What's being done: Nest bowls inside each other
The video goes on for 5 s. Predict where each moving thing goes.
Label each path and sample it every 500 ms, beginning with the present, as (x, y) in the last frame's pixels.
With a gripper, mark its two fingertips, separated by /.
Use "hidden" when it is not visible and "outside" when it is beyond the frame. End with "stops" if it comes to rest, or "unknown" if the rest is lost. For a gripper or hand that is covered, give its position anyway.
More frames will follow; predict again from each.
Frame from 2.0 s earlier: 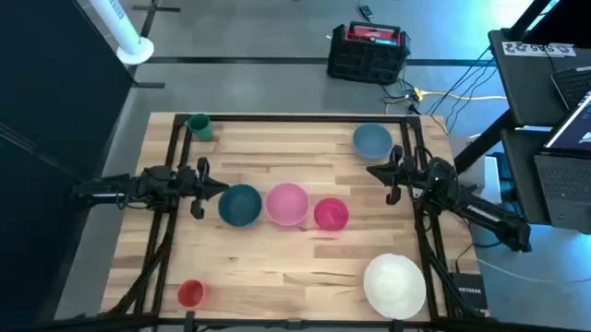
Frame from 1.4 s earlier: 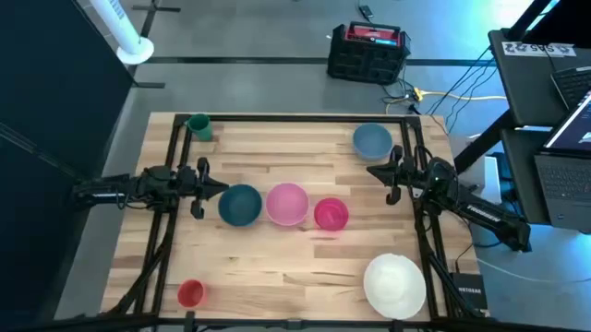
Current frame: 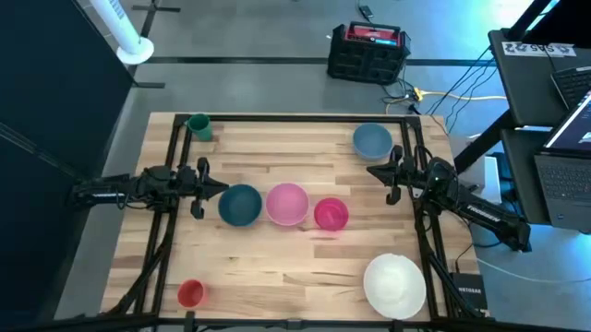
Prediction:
robot's left gripper: (229, 188)/(229, 188) (229, 188)/(229, 188) (229, 188)/(229, 188) (229, 188)/(229, 188) (229, 188)/(229, 188) (229, 188)/(229, 188) (229, 188)/(229, 188) (229, 188)/(229, 188) (229, 187)/(229, 187) (227, 181)/(227, 181) (228, 174)/(228, 174)
robot's right gripper: (367, 169)/(367, 169) (367, 169)/(367, 169) (367, 169)/(367, 169) (367, 169)/(367, 169) (367, 169)/(367, 169) (367, 169)/(367, 169) (367, 169)/(367, 169) (367, 169)/(367, 169) (367, 167)/(367, 167) (371, 160)/(371, 160) (360, 132)/(360, 132)

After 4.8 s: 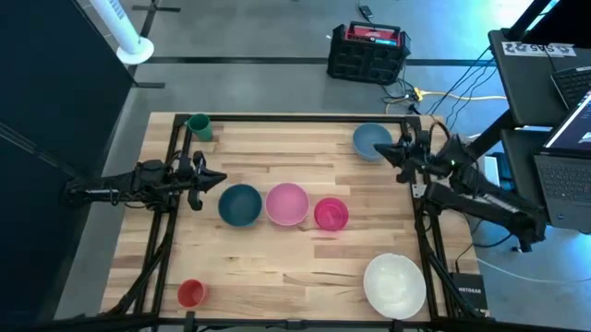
light blue bowl: (372, 142) (372, 142) (372, 142) (372, 142) (372, 142) (372, 142) (373, 142) (365, 146) (347, 152) (312, 165) (284, 178)
robot's right gripper: (370, 145)/(370, 145) (344, 106)/(344, 106) (360, 104)/(365, 98) (364, 122)/(375, 110) (362, 143)/(372, 134) (356, 160)/(364, 150) (358, 157)/(362, 153) (358, 158)/(358, 158) (335, 171)/(335, 171) (306, 189)/(306, 189) (284, 205)/(284, 205)

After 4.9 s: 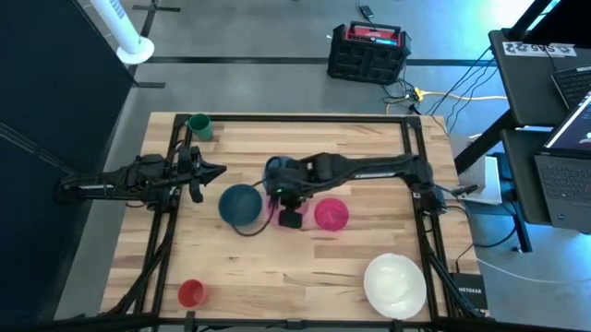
light blue bowl: (284, 176) (284, 186) (285, 196) (289, 200) (291, 201) (293, 202) (293, 202) (293, 202) (293, 202) (296, 202) (299, 202)
dark teal bowl: (240, 205) (240, 205) (240, 205) (240, 205) (240, 205) (240, 205) (240, 205) (241, 205) (244, 202) (250, 194) (255, 178)
robot's right gripper: (286, 202)/(286, 202) (283, 214)/(283, 214) (286, 218)/(286, 218) (287, 221)/(287, 221) (281, 226)/(282, 218) (254, 221)/(254, 208) (255, 225)/(251, 214) (255, 224)/(251, 214) (256, 221)/(255, 217) (249, 214)/(249, 214) (262, 201)/(262, 201)

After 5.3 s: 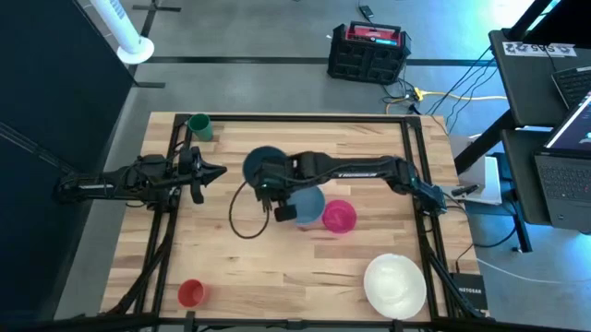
dark teal bowl: (265, 167) (285, 172) (303, 184) (301, 194) (300, 199) stops
robot's right gripper: (270, 192)/(270, 192) (289, 197)/(289, 197) (301, 209)/(301, 209) (299, 216)/(299, 216) (298, 220)/(298, 220) (299, 221)/(299, 220) (299, 226)/(299, 216) (325, 204)/(327, 192) (344, 212)/(347, 202) stops

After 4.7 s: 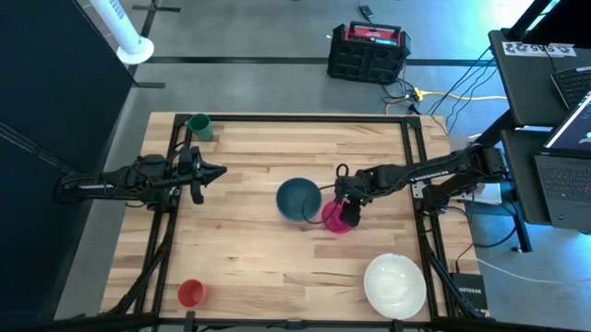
small magenta bowl: (339, 217) (338, 214) (336, 211) (329, 205) (306, 199) (298, 201) stops
robot's right gripper: (343, 209)/(346, 201) (343, 207)/(344, 206) (342, 201)/(342, 201) (336, 188)/(336, 188) (306, 180)/(306, 180) (300, 189)/(300, 189) (298, 190)/(299, 188) (295, 194)/(296, 187) (300, 197)/(302, 189) (299, 199)/(301, 188) (306, 196)/(308, 181)

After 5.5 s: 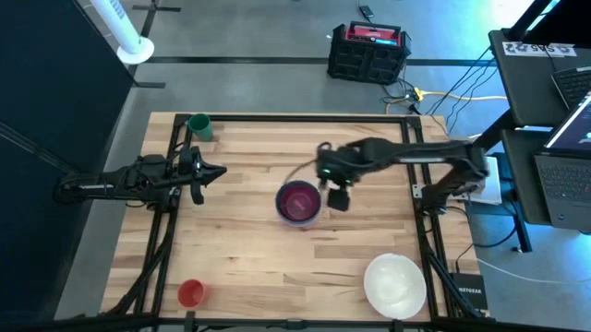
large white bowl: (394, 286) (394, 286) (394, 286) (394, 286) (393, 289) (386, 290) (371, 275) (357, 247) (352, 223) (349, 207) (348, 202)
robot's right gripper: (331, 194)/(334, 178) (375, 231)/(374, 215) (394, 254)/(390, 238) (383, 264)/(379, 249) (376, 269)/(373, 256) (374, 262)/(374, 260) (365, 246)/(365, 245) (355, 221)/(355, 220) (354, 199)/(354, 198) (352, 184)/(352, 183) (351, 187)/(352, 181)

